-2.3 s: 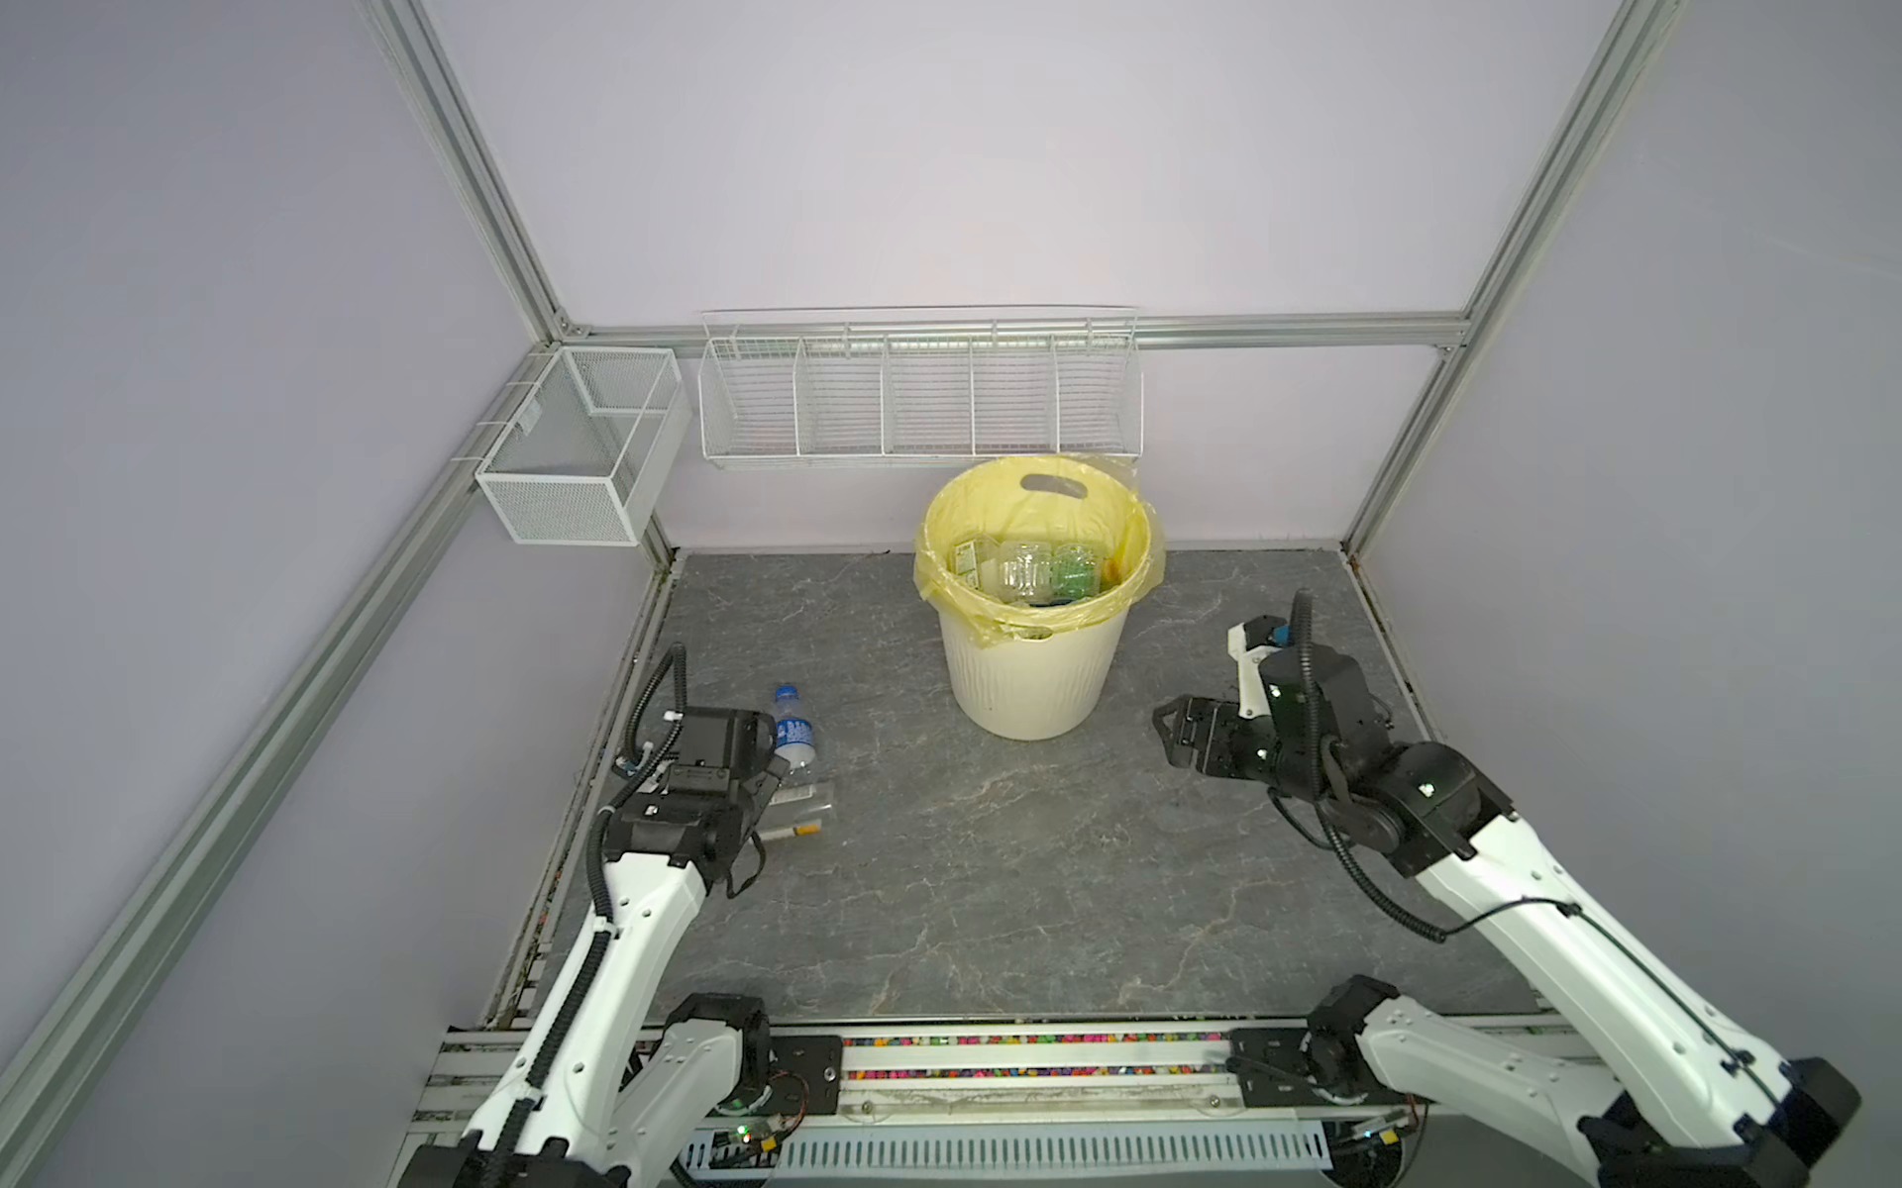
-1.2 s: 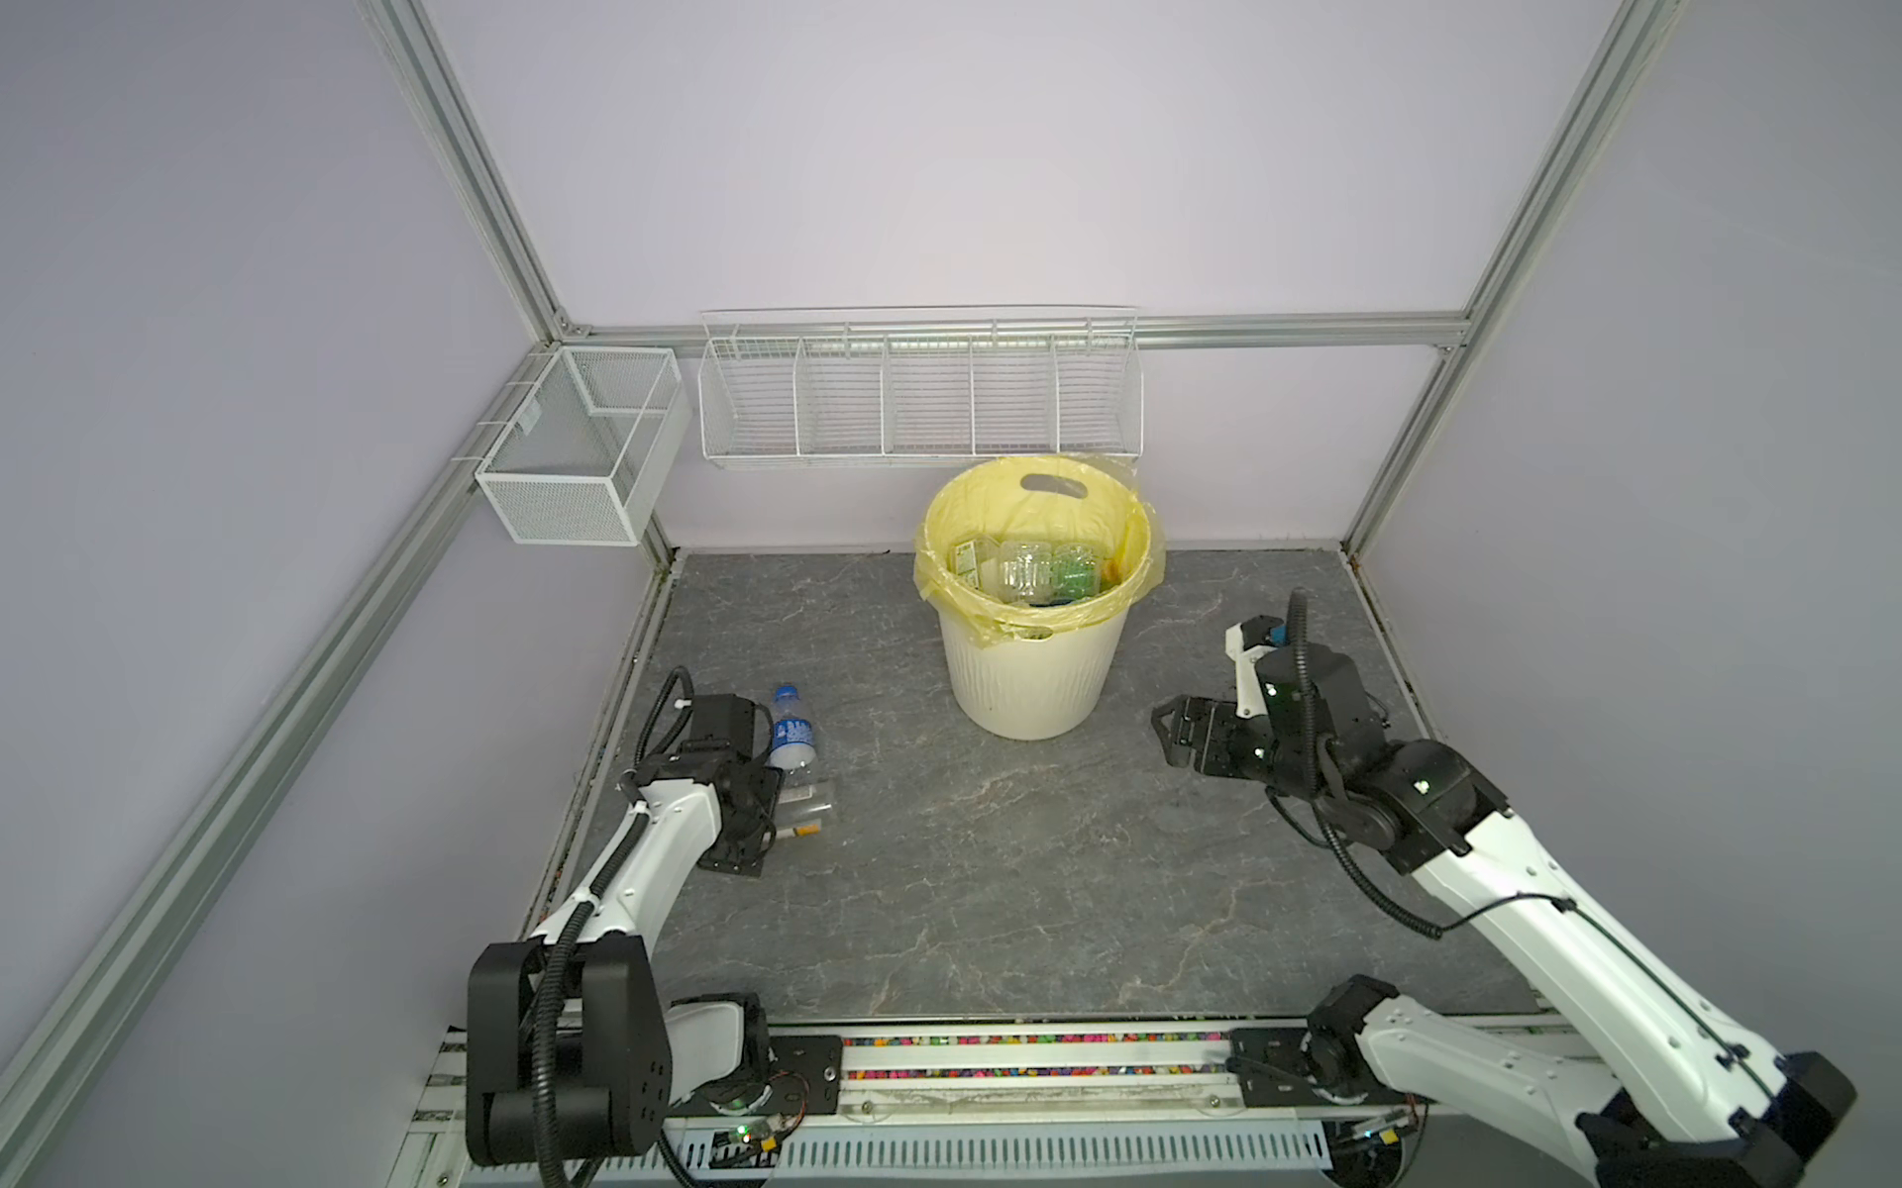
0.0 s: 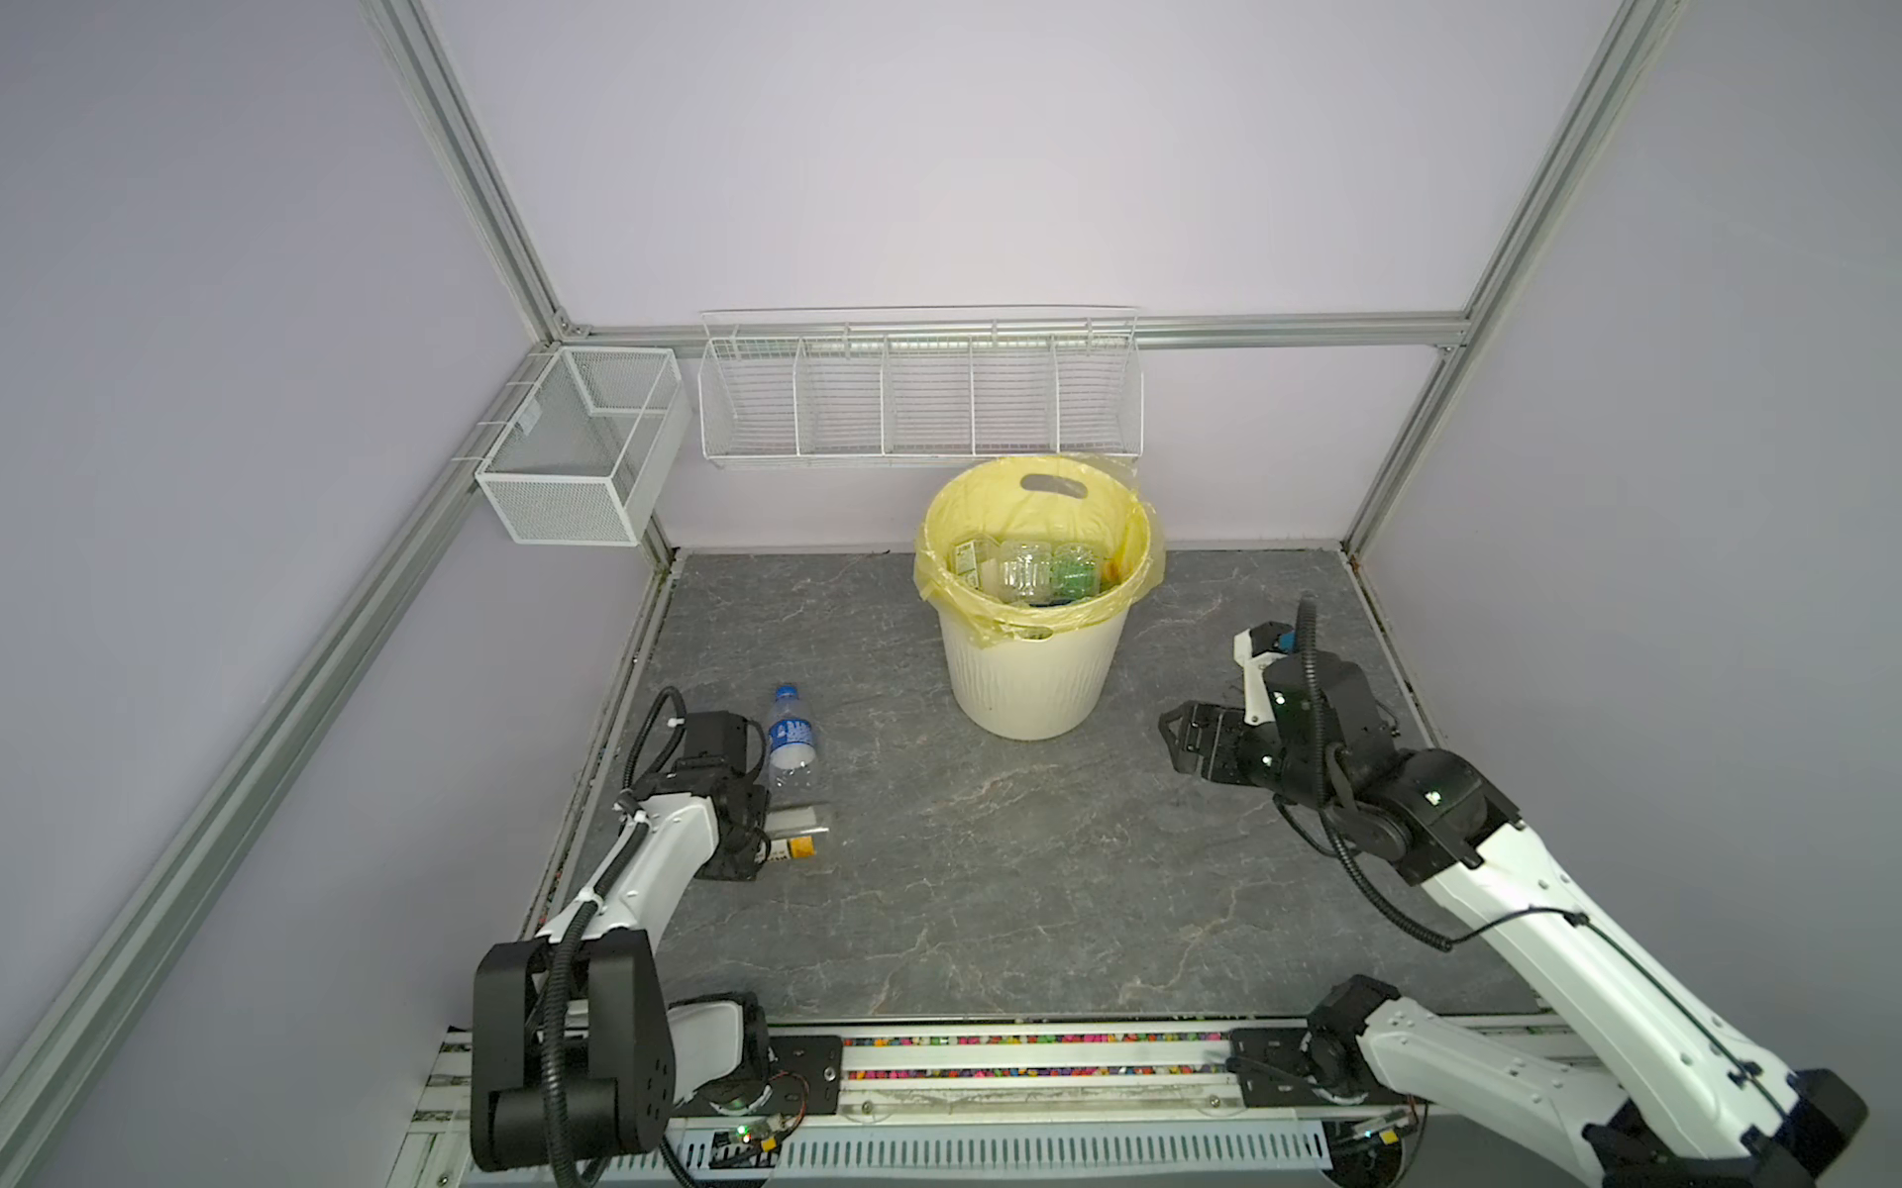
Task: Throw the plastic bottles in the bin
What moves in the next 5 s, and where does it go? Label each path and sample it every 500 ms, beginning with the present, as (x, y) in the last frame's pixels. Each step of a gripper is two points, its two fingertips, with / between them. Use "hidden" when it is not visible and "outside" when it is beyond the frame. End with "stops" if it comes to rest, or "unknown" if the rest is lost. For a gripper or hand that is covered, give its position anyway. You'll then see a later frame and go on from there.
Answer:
clear bottle with orange and white label: (782, 832) (783, 835) (789, 839) (797, 840) (816, 821) (833, 788) (841, 726) (856, 702) (871, 678) (919, 646) (989, 609)
left gripper: (752, 852)/(755, 814) (752, 852)/(755, 816) (753, 849)/(761, 814) (761, 842)/(777, 810) (777, 817)/(798, 786) (794, 781)/(818, 745) (800, 717)/(824, 681) (814, 693)/(840, 656) (829, 669)/(855, 631) (852, 632)/(865, 594) (879, 586)/(870, 549)
right gripper: (1174, 763)/(1162, 716) (1173, 769)/(1161, 722) (1169, 781)/(1158, 737) (1162, 790)/(1156, 748) stops

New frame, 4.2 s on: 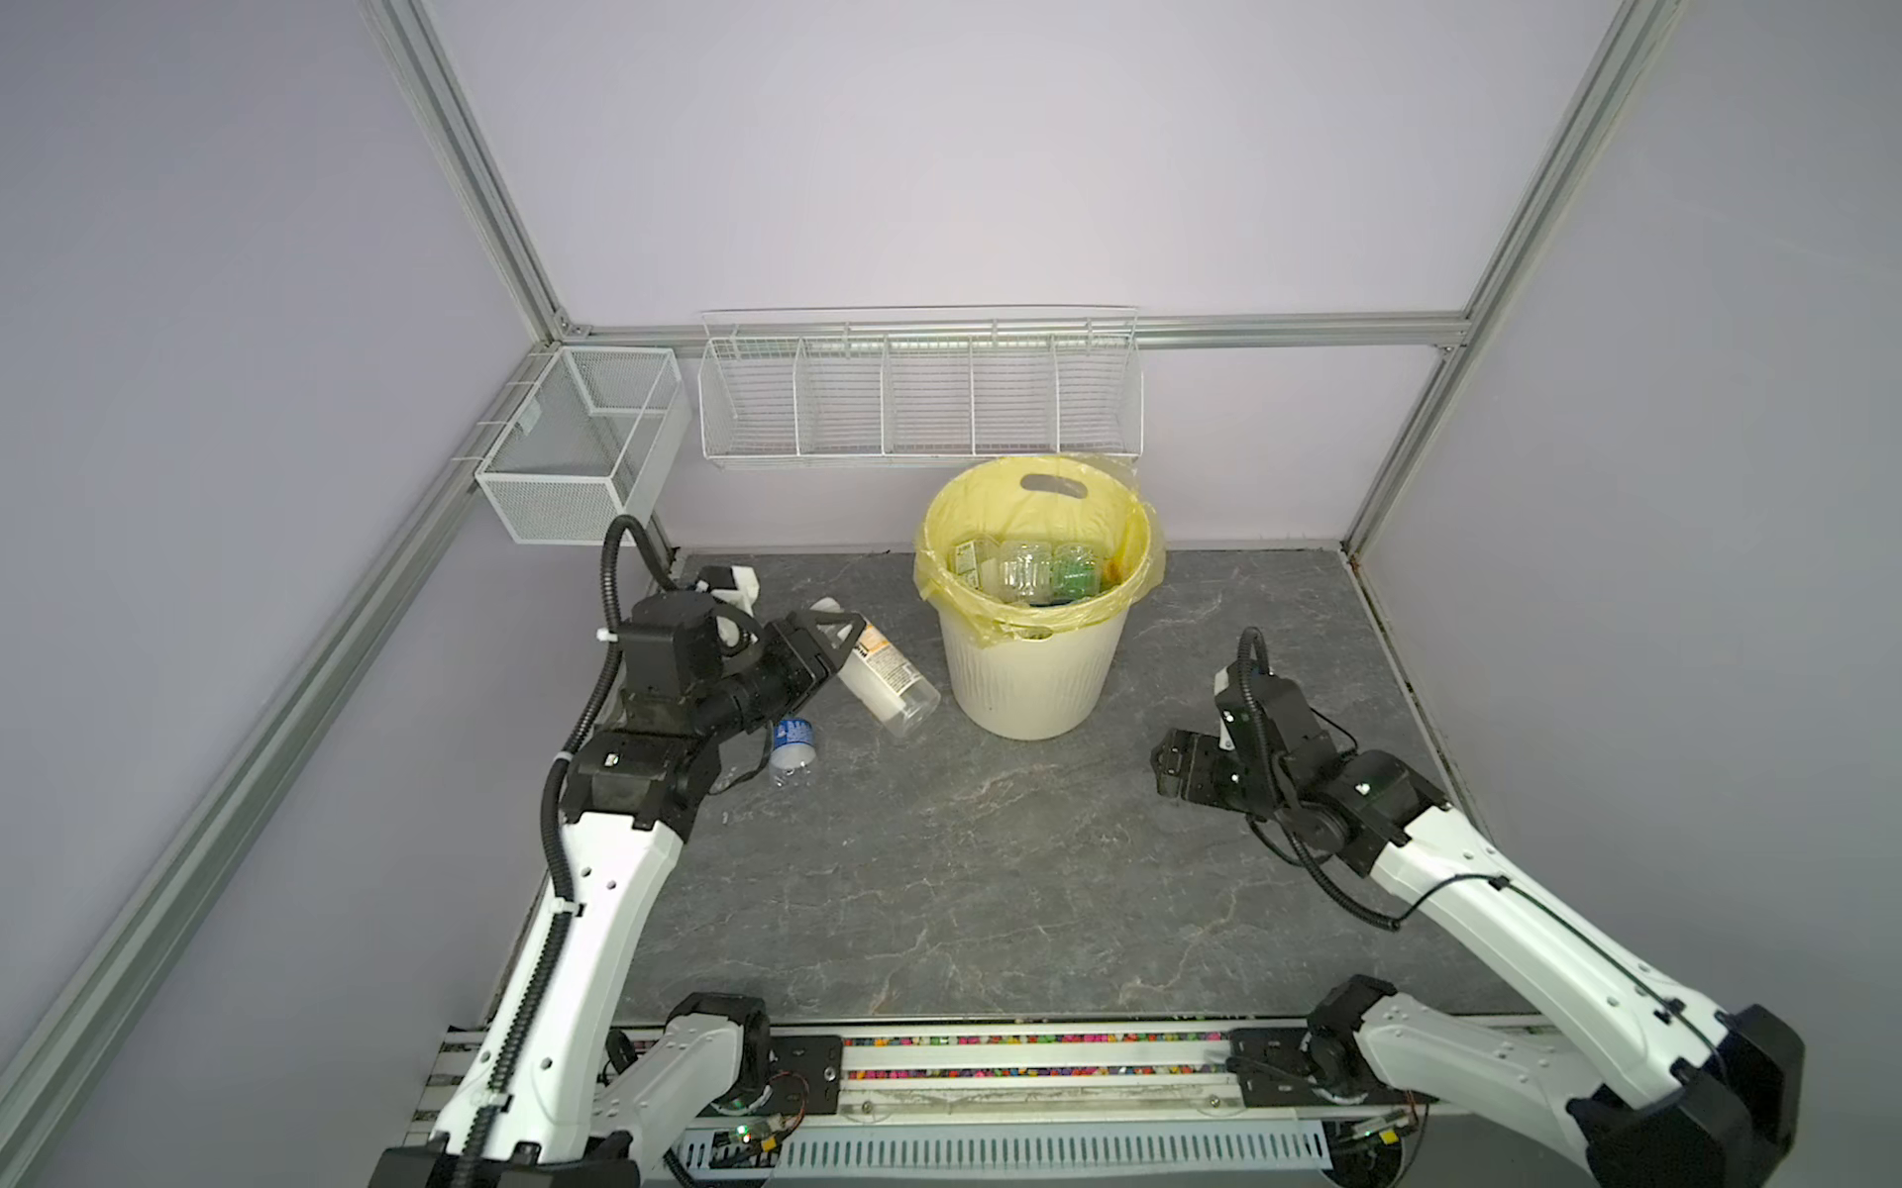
clear bottle with orange and white label: (877, 668) (947, 631) (1017, 594) (1073, 564) stops
left gripper: (835, 659)/(862, 621) (863, 614)/(867, 576) (890, 568)/(872, 532) (905, 544)/(869, 509) (867, 606)/(831, 573) (829, 667)/(794, 637) (799, 713)/(765, 683) (773, 748)/(743, 719) (758, 748)/(725, 722) (725, 745)/(684, 716) (727, 747)/(685, 718)
right gripper: (1159, 790)/(1153, 748) (1156, 792)/(1150, 751) (1153, 794)/(1147, 753) (1142, 797)/(1136, 755) (1099, 804)/(1095, 760) (1057, 811)/(1054, 764) (996, 809)/(993, 761) (921, 802)/(918, 751) (856, 790)/(853, 737) (790, 772)/(788, 725) (787, 771)/(787, 725)

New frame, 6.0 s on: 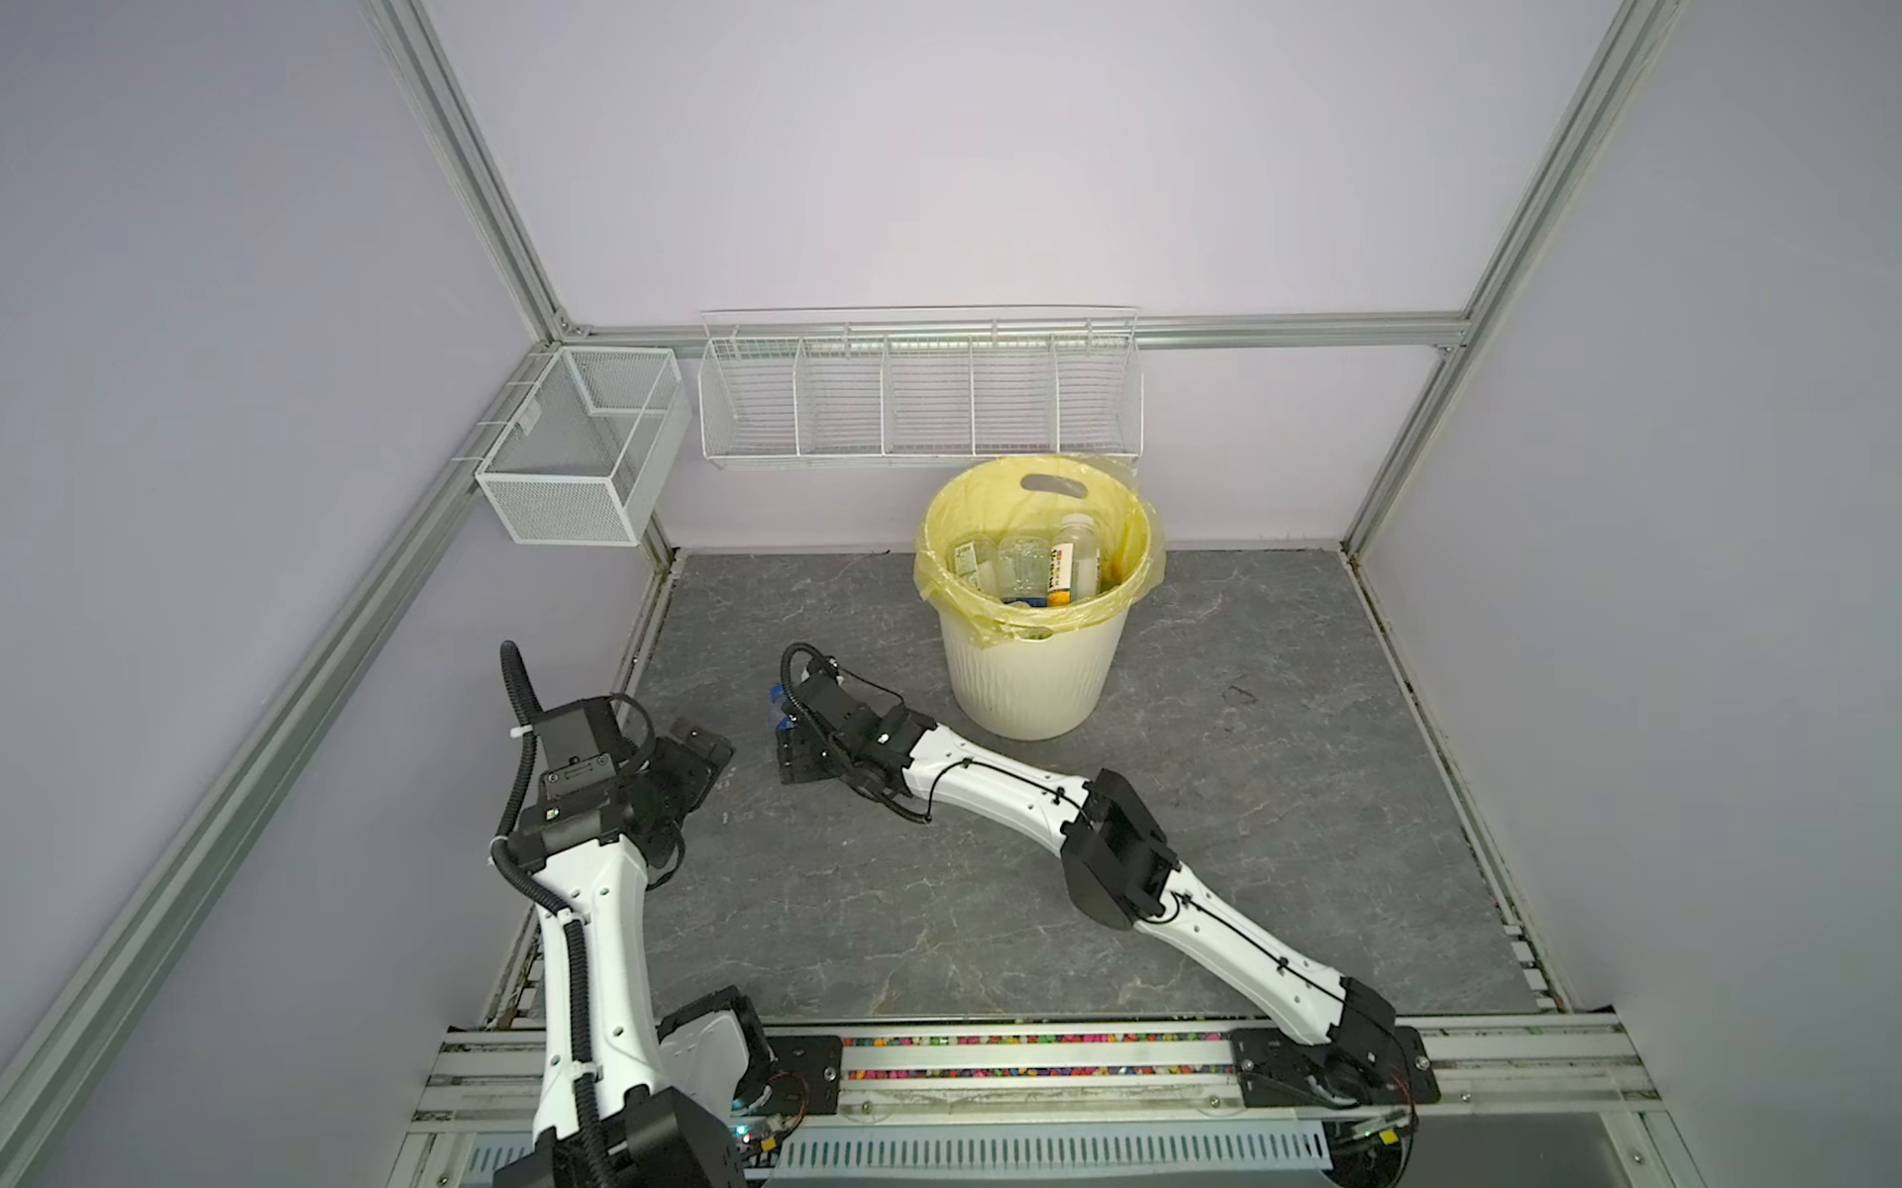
water bottle with blue label: (794, 737) (841, 754) (934, 727) (1039, 689) (1116, 651) (1082, 611) (1048, 571) (1034, 556) stops
left gripper: (731, 751)/(686, 722) (739, 756)/(694, 729) (753, 754)/(711, 729) (769, 749)/(730, 727) (782, 745)/(746, 725) (784, 745)/(747, 725) (787, 745)/(748, 725) (787, 745)/(749, 721) (786, 744)/(750, 714) stops
right gripper: (782, 769)/(785, 725) (824, 779)/(829, 737) (924, 763)/(935, 722) (1038, 740)/(1056, 700) (1129, 713)/(1150, 673) (1128, 668)/(1135, 621) (1127, 624)/(1120, 570) (1155, 625)/(1149, 571) (1204, 658)/(1206, 606) (1252, 691)/(1264, 642) (1267, 716)/(1285, 671)

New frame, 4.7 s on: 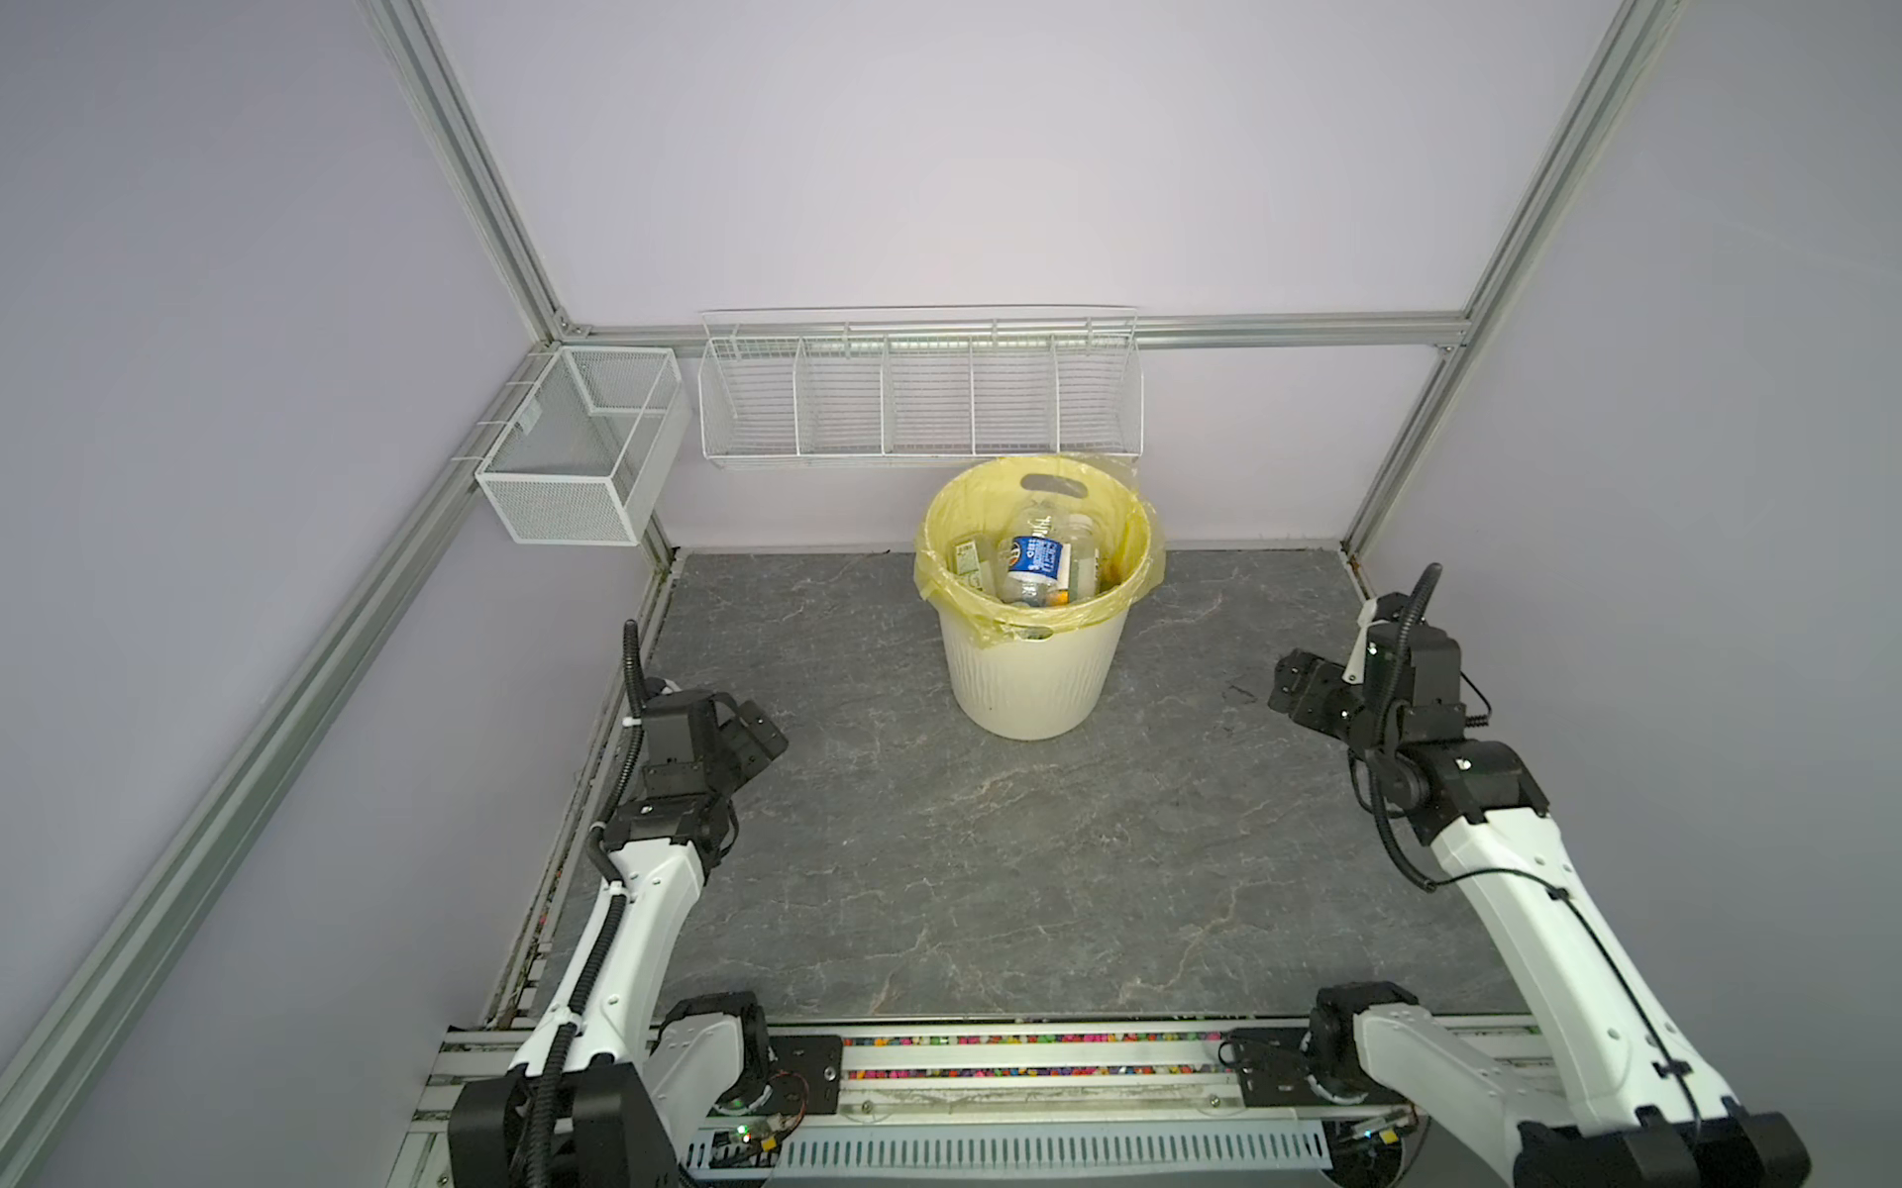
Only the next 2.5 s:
left gripper: (785, 742)/(752, 704) (785, 745)/(758, 707) (797, 745)/(776, 701) (805, 766)/(790, 716) (803, 742)/(790, 691) (802, 737)/(790, 686)
right gripper: (1272, 704)/(1287, 656) (1263, 725)/(1284, 680) (1272, 748)/(1293, 704) (1266, 763)/(1281, 713) (1244, 763)/(1256, 710) (1237, 756)/(1244, 705)

